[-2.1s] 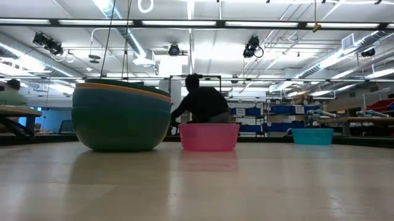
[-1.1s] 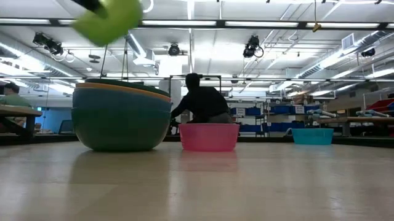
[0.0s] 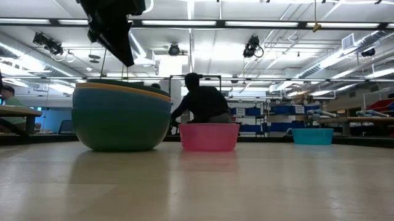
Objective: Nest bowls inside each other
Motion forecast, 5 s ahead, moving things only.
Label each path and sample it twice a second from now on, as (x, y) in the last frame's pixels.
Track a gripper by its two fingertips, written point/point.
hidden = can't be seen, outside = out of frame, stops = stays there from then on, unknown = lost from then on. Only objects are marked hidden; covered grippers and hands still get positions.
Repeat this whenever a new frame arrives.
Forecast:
small pink bowl: (209, 137) (209, 137) (209, 137) (214, 137) (219, 137) (221, 137) (222, 137) (223, 138) (222, 127) (194, 70) (157, 47)
left gripper: (128, 66)/(133, 64) (134, 50)/(137, 48) (130, 7)/(134, 5) (129, 6)/(132, 5) (128, 6)/(131, 4) (127, 6)/(131, 4) (127, 6)/(131, 4) (127, 6)/(131, 4) (125, 8)/(129, 6) (115, 16)/(118, 13) (110, 17)/(115, 14)
right gripper: outside (240, 51)/(245, 59) (220, 71)/(222, 74) (212, 99)/(214, 101) (204, 127)/(206, 129) (210, 125)/(212, 127) (220, 117)/(222, 118) (228, 121)/(230, 122) (226, 134)/(225, 130) (183, 71)/(184, 70) (140, 43)/(142, 45)

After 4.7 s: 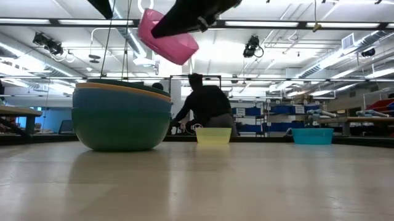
small pink bowl: (167, 37) (150, 54) (130, 81) (130, 82) (130, 83) hidden hidden hidden hidden hidden hidden
left gripper: (109, 19)/(113, 17) (111, 15)/(116, 13) (113, 15)/(117, 12) (112, 15)/(116, 12) (111, 15)/(116, 12) (111, 14)/(115, 12) (112, 14)/(116, 11) stops
right gripper: (152, 34)/(154, 36) (132, 49)/(135, 52) (127, 45)/(134, 53) (141, 62)/(148, 68) (141, 63)/(148, 69) (161, 59)/(168, 63) (176, 78)/(181, 81) (190, 97)/(194, 100) (204, 117)/(207, 119) (204, 122)/(209, 124) (203, 128)/(211, 129)

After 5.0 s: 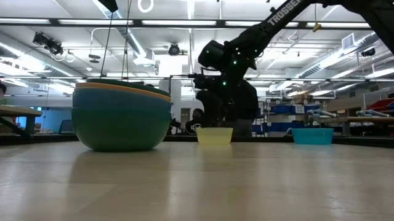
small yellow bowl: (214, 136) (213, 135) (211, 135) (208, 136) (208, 136) (208, 135) (211, 134) (188, 82) (159, 58) (139, 74) hidden
right gripper: (203, 128)/(211, 129) (206, 128)/(212, 128) (207, 127)/(213, 127) (203, 125)/(208, 126) (201, 125)/(206, 126) (204, 131)/(207, 130) (204, 132)/(207, 130) (181, 71)/(183, 71) (155, 36)/(159, 38) (138, 43)/(145, 50) (137, 52)/(145, 60)

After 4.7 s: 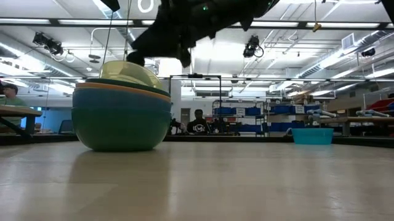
small turquoise bowl: (312, 136) (312, 136) (312, 136) (312, 136) (312, 136) (312, 136) (312, 136) (296, 120) (215, 44) (158, 34) (141, 62)
left gripper: (115, 12)/(120, 9) (116, 11)/(121, 8) (117, 10)/(122, 7) (118, 10)/(123, 7) (118, 10)/(123, 7) (117, 10)/(122, 7) (117, 10)/(122, 7) (117, 10)/(122, 7) (121, 7)/(127, 4) stops
right gripper: (131, 45)/(139, 55) (141, 57)/(149, 64) (152, 68)/(158, 73) (178, 81)/(184, 84) (269, 102)/(273, 101) (291, 116)/(295, 115) (297, 129)/(300, 127) (286, 120)/(289, 119) (208, 26)/(211, 26) (148, 14)/(151, 16) (143, 29)/(147, 36)

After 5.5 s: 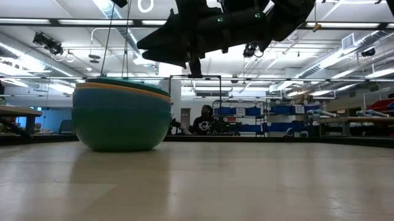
left gripper: (121, 7)/(127, 4) outside outside outside outside outside (119, 3)/(118, 9) (101, 0)/(101, 3) (91, 0)/(91, 4) (92, 2)/(92, 7) (92, 4)/(92, 10)
right gripper: (137, 45)/(142, 55) (143, 23)/(144, 34) outside outside outside outside outside outside outside (291, 1)/(295, 3) (288, 18)/(292, 21)

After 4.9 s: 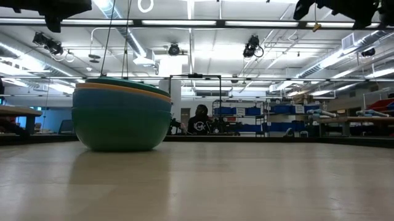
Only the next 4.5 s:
left gripper: (92, 4)/(92, 9) (92, 5)/(92, 11) (92, 6)/(92, 13) (92, 7)/(92, 13) (97, 27)/(97, 33) (102, 43)/(102, 48) (106, 56)/(106, 61) (109, 63)/(109, 68) stops
right gripper: (294, 17)/(298, 20) (265, 21)/(268, 25) (301, 8)/(306, 12) (339, 3)/(344, 6) (326, 15)/(329, 18) (317, 29)/(320, 33) (312, 44)/(315, 47) (310, 53)/(312, 56) stops

